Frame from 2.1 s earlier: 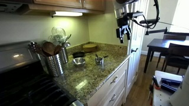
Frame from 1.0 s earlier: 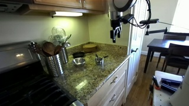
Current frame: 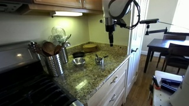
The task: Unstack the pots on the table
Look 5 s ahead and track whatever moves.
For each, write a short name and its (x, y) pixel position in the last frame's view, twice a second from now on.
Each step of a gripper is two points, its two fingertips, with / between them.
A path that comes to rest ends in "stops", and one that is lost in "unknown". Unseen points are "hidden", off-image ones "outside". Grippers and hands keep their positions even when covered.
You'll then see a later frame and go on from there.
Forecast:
gripper: (111, 41)/(111, 46) (109, 43)/(111, 48) (106, 50)/(109, 54) (104, 54)/(107, 58) (104, 57)/(107, 61) (105, 59)/(107, 61) (106, 60)/(106, 60) (106, 60)/(106, 60) (105, 59)/(106, 59) stops

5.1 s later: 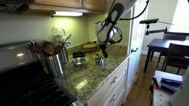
medium steel measuring cup: (100, 59) (100, 59) (100, 59) (100, 59) (100, 59) (100, 59) (100, 58) (100, 57) (99, 57) (98, 57) (97, 56)
small steel measuring cup: (99, 58) (99, 57) (99, 58) (99, 58) (99, 58) (99, 58) (99, 57) (99, 56) (99, 56) (97, 56) (96, 55)
gripper: (106, 58)/(106, 58) (105, 56)/(105, 56) (105, 55)/(106, 57) (104, 54)/(106, 57) (105, 55)/(106, 58) (105, 56)/(106, 57) (105, 55)/(105, 56) (104, 52)/(104, 53) (104, 53)/(104, 54) (103, 55)/(103, 55) (102, 53)/(102, 53)

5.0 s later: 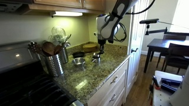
medium steel measuring cup: (97, 56) (97, 55) (98, 54) (99, 53) (100, 53) (102, 53) (104, 53) (105, 53) (106, 54) (105, 57) (105, 57)
small steel measuring cup: (96, 55) (96, 54) (97, 53) (99, 53) (100, 52) (101, 52) (103, 52) (105, 52) (105, 53) (104, 56) (104, 56)
gripper: (102, 53)/(102, 53) (102, 51)/(102, 52) (103, 50)/(103, 51) (104, 48)/(104, 49) (106, 49)/(106, 50) (107, 49)/(107, 50) (109, 49)/(109, 50) (110, 49)/(110, 50) (111, 51)/(111, 52) (110, 54)/(110, 55) (109, 54)/(109, 56)

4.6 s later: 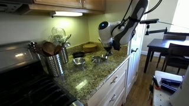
medium steel measuring cup: (105, 57) (105, 57) (106, 60) (107, 61) stops
small steel measuring cup: (104, 56) (104, 56) (105, 59) (105, 60) stops
gripper: (110, 54)/(109, 55) (109, 54)/(109, 57) (110, 52)/(109, 59) (111, 52)/(108, 59) (112, 48)/(106, 53) (111, 48)/(103, 51) (110, 52)/(102, 54) (111, 54)/(103, 55) (111, 54)/(103, 56) (109, 56)/(104, 56) (108, 56)/(105, 57)

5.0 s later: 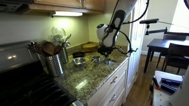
small steel measuring cup: (107, 60) (107, 59) (107, 58) (104, 57) (101, 57) (98, 58) (97, 61) (98, 63) (99, 64) (101, 65) (103, 65)
gripper: (108, 56)/(105, 57) (108, 56)/(106, 56) (109, 54)/(106, 54) (106, 52)/(104, 53) (102, 53)/(100, 53) (98, 54)/(95, 55) (96, 57)/(94, 58) (97, 60)/(95, 61) (99, 61)/(96, 62) (100, 61)/(98, 62) (103, 60)/(100, 61)

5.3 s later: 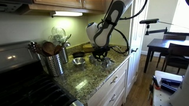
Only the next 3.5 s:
gripper: (104, 60)/(102, 61) (106, 60)/(103, 61) (106, 61)/(103, 61) (106, 61)/(103, 62) (106, 61)/(103, 62) (105, 62)/(103, 63) (107, 62)/(102, 63) (108, 59)/(100, 62)

